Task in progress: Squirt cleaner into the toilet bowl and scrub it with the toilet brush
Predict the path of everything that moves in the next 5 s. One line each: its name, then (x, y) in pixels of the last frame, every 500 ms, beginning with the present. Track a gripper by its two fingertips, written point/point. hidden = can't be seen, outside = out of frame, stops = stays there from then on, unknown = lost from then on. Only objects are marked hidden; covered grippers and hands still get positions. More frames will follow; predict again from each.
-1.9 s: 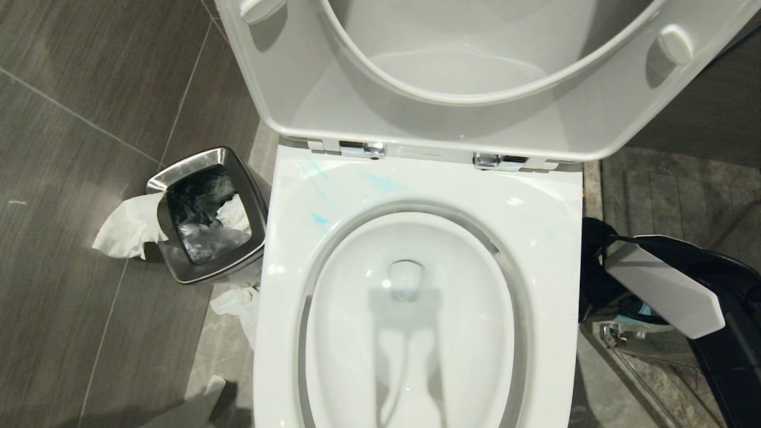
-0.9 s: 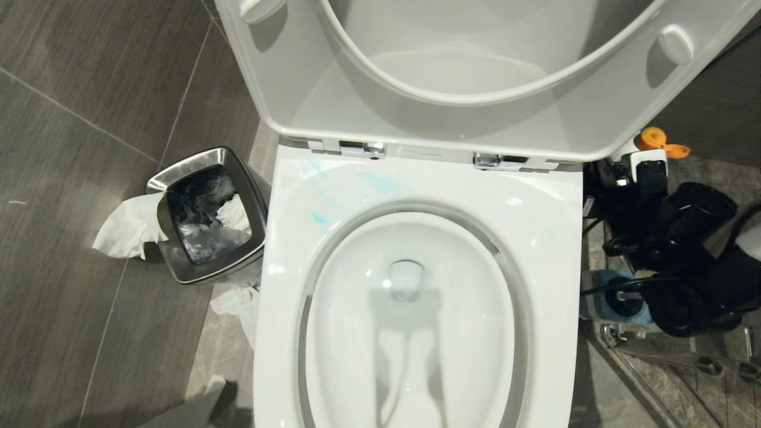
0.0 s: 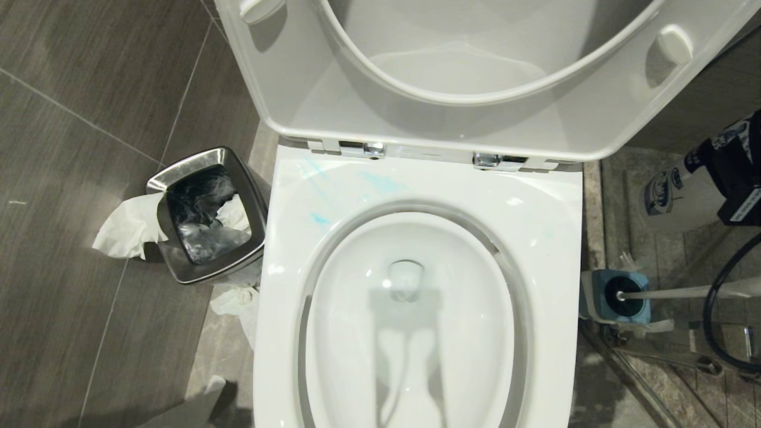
white cleaner bottle with orange cap: (721, 172) (737, 184) (740, 182) (741, 185) (743, 188) (747, 184) (751, 181) (752, 185) (751, 189) (743, 177) (707, 164)
robot's right gripper: (726, 152)/outside outside outside outside outside outside outside outside outside outside (736, 115)/outside

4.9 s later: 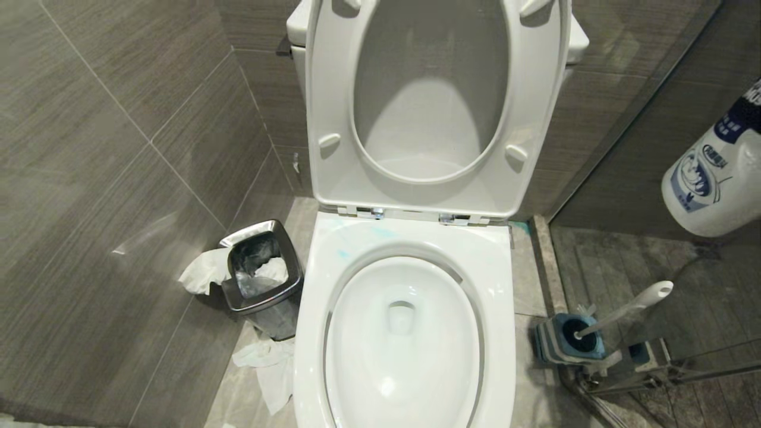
white cleaner bottle with orange cap: (729, 163) (646, 165) (567, 190) (558, 177) (548, 169) (533, 174) (519, 174) (504, 167) (490, 161) (478, 159) (470, 159)
robot's right gripper: outside (647, 140)/(700, 125) (545, 194)/(585, 174) (562, 198)/(590, 164) (566, 193)/(579, 154) (570, 188)/(568, 149) (565, 178)/(555, 140) (561, 164)/(546, 127) (538, 157)/(520, 122) (525, 145)/(504, 112) (519, 146)/(499, 113)

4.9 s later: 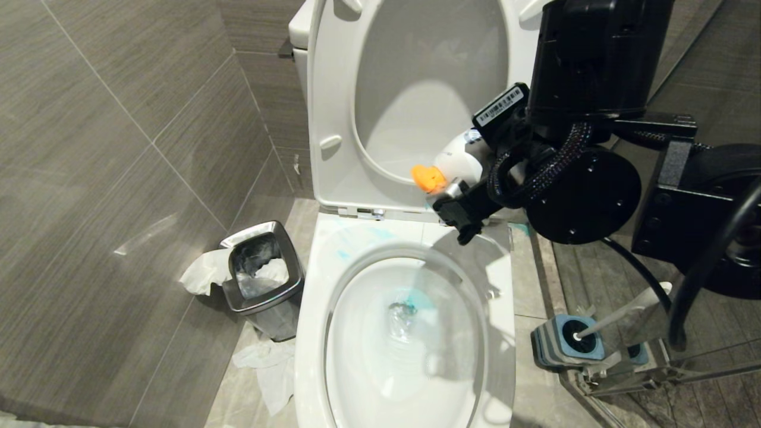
white cleaner bottle with orange cap: (468, 157) (476, 164) (483, 171) (492, 177) (520, 174) (558, 184) (599, 197) (630, 208) (619, 208) (596, 215) (586, 229)
robot's right gripper: (521, 144)/(500, 111) (517, 152)/(500, 117) (496, 176)/(496, 137) (505, 197)/(518, 159) (515, 191)/(544, 160) (518, 211)/(554, 188) (566, 203)/(608, 190) (613, 202)/(654, 200) (606, 202)/(643, 205) (589, 202)/(621, 208) (576, 224)/(605, 226)

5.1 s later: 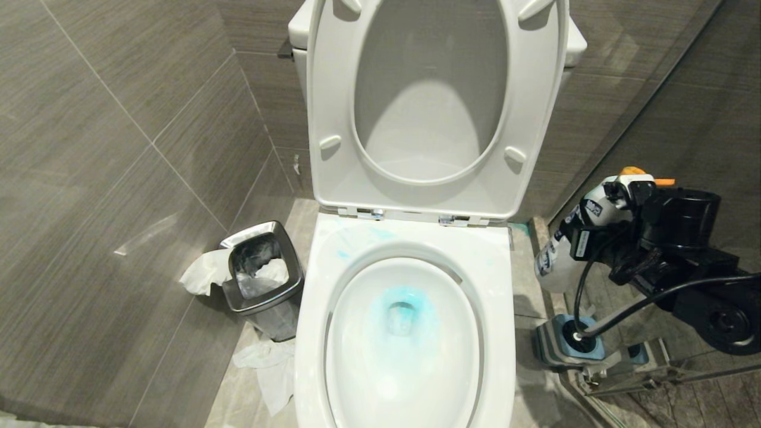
white cleaner bottle with orange cap: (585, 231) (566, 236) (547, 241) (529, 246) (533, 245) (536, 244) (538, 244) (537, 246) (543, 243) (548, 238) (547, 232)
robot's right gripper: (572, 224)/(601, 225) (539, 226)/(563, 223) (518, 233)/(539, 230) (512, 235)/(531, 233) (514, 233)/(534, 232) (523, 235)/(543, 234) (525, 237)/(545, 236) (524, 241)/(543, 239) (532, 237)/(552, 235) (531, 232)/(550, 230) (527, 222)/(546, 220)

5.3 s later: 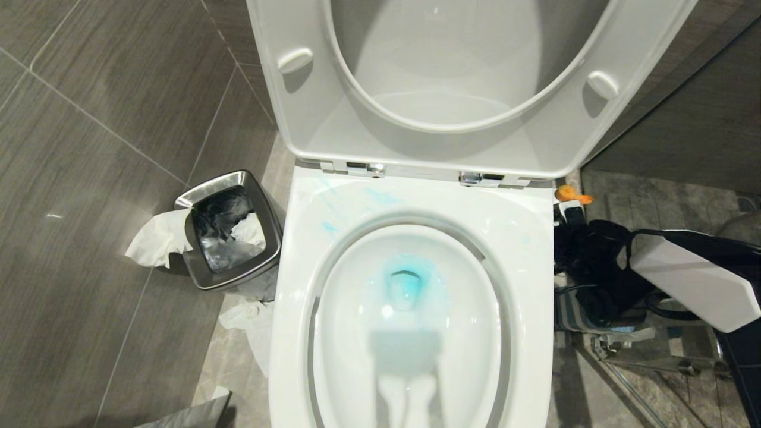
robot's right gripper: (523, 218)/(542, 215) (514, 223)/(532, 220) (512, 224)/(530, 221) (509, 220)/(527, 218) (509, 222)/(527, 219) (510, 221)/(528, 218) (506, 220)/(531, 216) (506, 229)/(539, 225) (521, 239)/(560, 234) (578, 223)/(589, 221) (661, 215)/(663, 215)

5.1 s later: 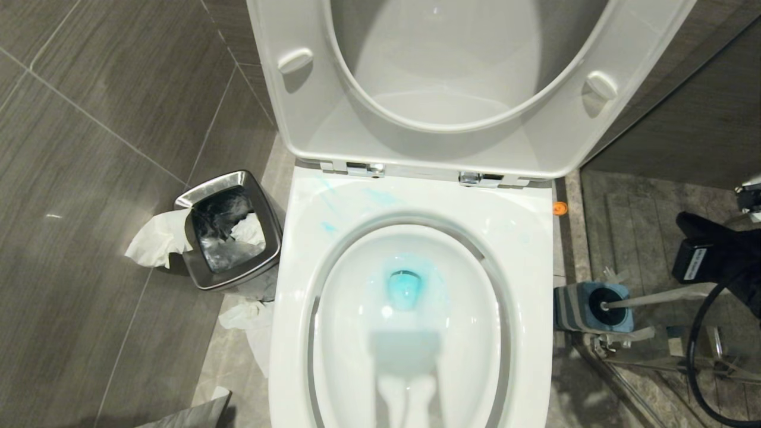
robot's right gripper: (681, 217)/(682, 217) (715, 255)/(717, 255) (734, 372)/(736, 372) outside outside (718, 354)/(727, 356) (681, 350)/(736, 358) (669, 330)/(739, 341) (652, 299)/(719, 303) (642, 316)/(708, 317) (639, 300)/(704, 298)

